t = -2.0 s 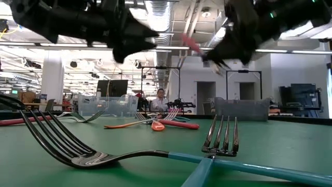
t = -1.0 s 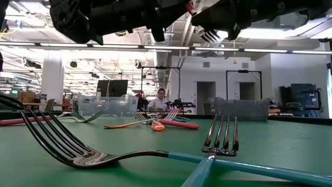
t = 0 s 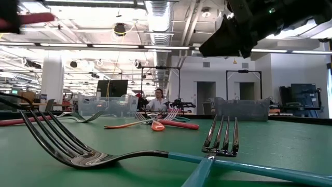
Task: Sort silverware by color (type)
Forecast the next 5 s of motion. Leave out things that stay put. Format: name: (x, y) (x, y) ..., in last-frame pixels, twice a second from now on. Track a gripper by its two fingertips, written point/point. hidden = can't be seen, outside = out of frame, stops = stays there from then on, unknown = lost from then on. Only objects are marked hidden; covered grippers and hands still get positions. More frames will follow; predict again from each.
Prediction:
teal-handled fork: hidden hidden hidden hidden hidden hidden hidden hidden hidden (273, 75) (254, 85)
robot's left gripper: (17, 29)/(17, 27) outside outside (49, 45)/(50, 38) (95, 40)/(94, 33) (123, 51)/(122, 44) (122, 53)/(121, 47) (122, 53)/(122, 47) (122, 52)/(122, 46) (125, 49)/(126, 44) (125, 55)/(126, 51)
robot's right gripper: (200, 50)/(203, 54) (200, 50)/(203, 54) (202, 53)/(206, 59) (221, 40)/(223, 49) (246, 68)/(247, 74) (294, 75)/(296, 78) outside outside outside (250, 65)/(250, 65) (223, 70)/(223, 70)

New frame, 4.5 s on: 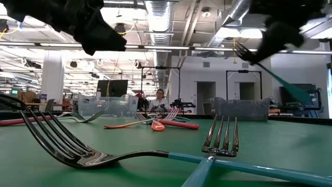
teal-handled fork: (273, 75) (254, 85) (235, 95) hidden hidden hidden hidden hidden hidden hidden hidden
robot's left gripper: (125, 49)/(126, 44) (125, 55)/(126, 51) (123, 57)/(125, 54) (124, 59)/(127, 56) (133, 69)/(137, 67) (150, 57)/(154, 54) (148, 61)/(152, 58) (141, 73)/(144, 69) (138, 81)/(143, 80) (152, 86)/(156, 83) (151, 108)/(154, 105)
robot's right gripper: (250, 65)/(250, 65) (223, 70)/(223, 70) (225, 90)/(224, 89) (226, 79)/(228, 77) (217, 55)/(218, 58) (222, 57)/(221, 64) (227, 73)/(228, 77) (185, 71)/(187, 76) (181, 78)/(183, 82) (184, 84)/(187, 87) (184, 86)/(188, 89)

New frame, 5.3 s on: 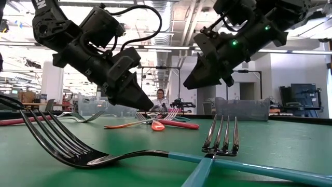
orange-handled fork: (141, 122) (141, 122) (141, 122) (141, 118) (124, 75) (100, 81) (103, 93) (106, 106) (107, 112) stops
robot's left gripper: (149, 110)/(152, 107) (143, 114)/(145, 113) (145, 127)/(147, 128) (143, 120)/(143, 120) (124, 78)/(124, 78) (99, 83)/(99, 83) (106, 86)/(106, 87) (109, 88)/(107, 92) (112, 81)/(114, 84) (127, 69)/(129, 67) (121, 57)/(122, 52)
robot's right gripper: (184, 85)/(188, 88) (184, 83)/(187, 86) (180, 77)/(184, 81) (186, 86)/(189, 89) (180, 76)/(184, 81) (182, 75)/(185, 80) (182, 74)/(185, 79) (187, 74)/(189, 79) (195, 81)/(197, 84) (217, 66)/(219, 69) (203, 78)/(206, 83)

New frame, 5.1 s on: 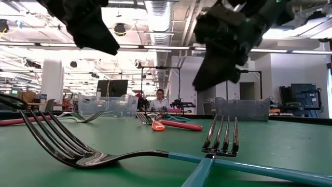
red-handled fork: (171, 123) (170, 123) (169, 123) (177, 123) (199, 114) (203, 90) (183, 79) (171, 70) (134, 66) (94, 62) hidden
orange-handled fork: (156, 124) (156, 124) (153, 124) (153, 123) (160, 121) (177, 117) (171, 121) (168, 128) stops
robot's left gripper: (117, 54)/(119, 49) (98, 61)/(101, 58) (100, 56)/(104, 54) (100, 56)/(104, 54) (102, 61)/(106, 60) (140, 63)/(140, 67) (155, 55)/(156, 61) (155, 64)/(156, 69) (145, 74)/(145, 74) outside outside
robot's right gripper: (194, 86)/(196, 91) (168, 117)/(173, 118) (172, 127)/(177, 127) (173, 135)/(178, 132) (210, 114)/(210, 112) (201, 89)/(203, 90) (175, 77)/(178, 80) (169, 68)/(171, 71) (167, 65)/(169, 68) (166, 66)/(169, 70) (164, 64)/(167, 67)

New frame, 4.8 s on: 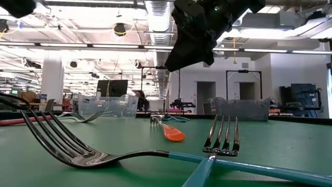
robot's left gripper: outside outside outside outside (64, 0)/outside outside (133, 1)/outside (135, 10)/(134, 1) (134, 16)/(134, 9) (133, 20)/(133, 12) (133, 21)/(132, 13)
robot's right gripper: (166, 67)/(170, 70) (165, 64)/(168, 68) (167, 67)/(171, 71) (173, 71)/(176, 74) (201, 81)/(204, 82) (310, 76)/(308, 78) outside outside outside outside outside

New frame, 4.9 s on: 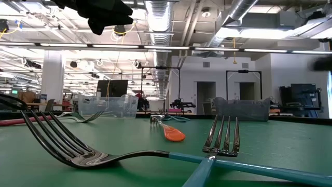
orange-handled fork: (168, 128) (168, 128) (168, 128) (168, 128) (168, 128) (168, 128) (168, 128) (136, 126) (112, 124) (112, 124) (123, 121)
robot's left gripper: (133, 21)/(132, 13) (133, 22)/(133, 16) (125, 40)/(126, 36) (120, 48)/(121, 44) (119, 50)/(121, 46) (114, 52)/(116, 48) (114, 52)/(116, 47) (109, 56)/(111, 52) stops
robot's right gripper: outside (236, 63)/(236, 63) (231, 75)/(231, 75) (236, 87)/(236, 86) (213, 80)/(216, 82) (193, 85)/(196, 88) (171, 81)/(173, 86) (157, 113)/(166, 118) (154, 121)/(164, 124) (150, 96)/(150, 94) (159, 121)/(158, 118)

